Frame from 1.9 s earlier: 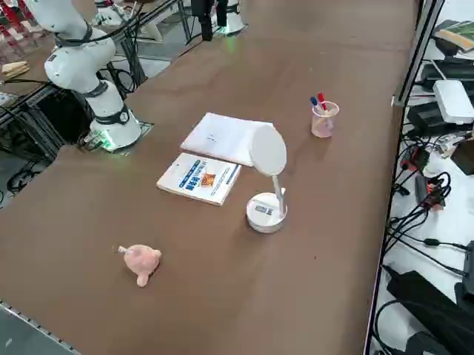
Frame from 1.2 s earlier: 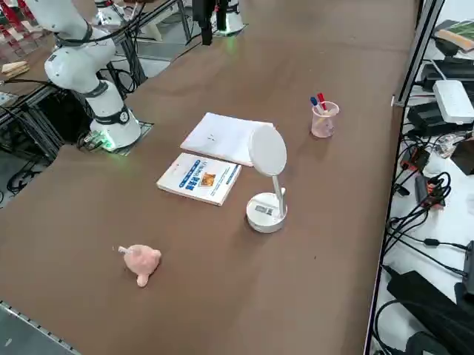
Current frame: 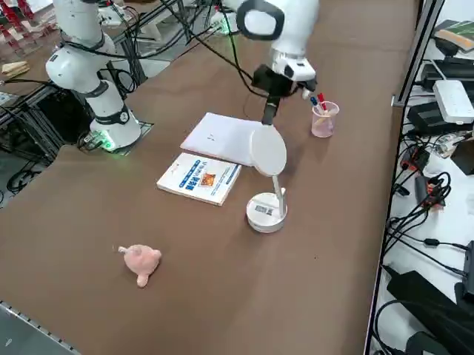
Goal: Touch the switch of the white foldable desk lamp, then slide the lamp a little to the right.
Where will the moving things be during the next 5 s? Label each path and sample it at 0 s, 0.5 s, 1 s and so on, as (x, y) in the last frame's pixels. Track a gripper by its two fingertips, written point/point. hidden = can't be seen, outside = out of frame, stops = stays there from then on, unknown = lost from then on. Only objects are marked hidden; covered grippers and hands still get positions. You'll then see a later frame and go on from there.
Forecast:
gripper: (262, 139)/(267, 125) (260, 166)/(267, 152) (261, 181)/(267, 167) (262, 192)/(266, 178) (262, 194)/(266, 180) (264, 195)/(267, 182) (264, 199)/(266, 185) (263, 201)/(266, 187) (267, 199)/(269, 185) (278, 182)/(277, 170) (283, 156)/(272, 148)

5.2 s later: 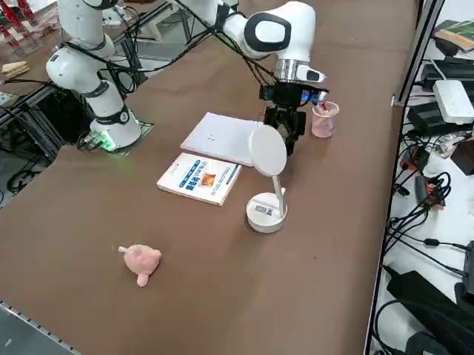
white foldable desk lamp: (268, 180) (268, 180) (268, 180) (268, 180) (268, 180) (268, 180) (268, 180) (268, 179) (268, 179) (248, 181) (226, 183)
gripper: (288, 155)/(271, 148) (298, 159)/(272, 153) (304, 167)/(275, 163) (303, 175)/(273, 171) (299, 186)/(268, 181) (297, 192)/(265, 186) (290, 201)/(268, 196) (283, 202)/(278, 201) (284, 202)/(278, 201) (273, 202)/(268, 201) (235, 217)/(231, 214)

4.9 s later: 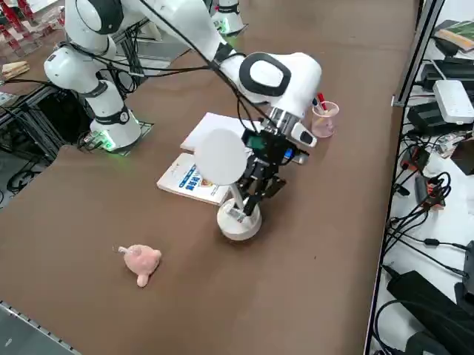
white foldable desk lamp: (229, 183) (218, 183) (208, 183) (203, 184) (205, 187) (206, 188) (207, 191) stops
gripper: (244, 213)/(240, 210) (214, 215)/(211, 212) (209, 212)/(207, 208) (210, 215)/(208, 211) (210, 217)/(209, 214) (212, 219)/(209, 214) (213, 221)/(209, 213) (218, 221)/(212, 210) (245, 215)/(230, 197) (291, 166)/(268, 157) (286, 100)/(265, 93)

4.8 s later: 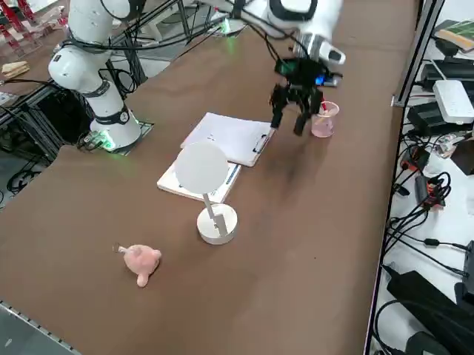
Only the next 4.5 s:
gripper: (297, 133)/(274, 127) (277, 75)/(258, 66) (253, 43)/(243, 33) (217, 21)/(221, 12) (202, 14)/(212, 3) (213, 30)/(226, 15) (225, 30)/(241, 18) (214, 32)/(231, 18) (208, 38)/(227, 23) (210, 39)/(228, 24)

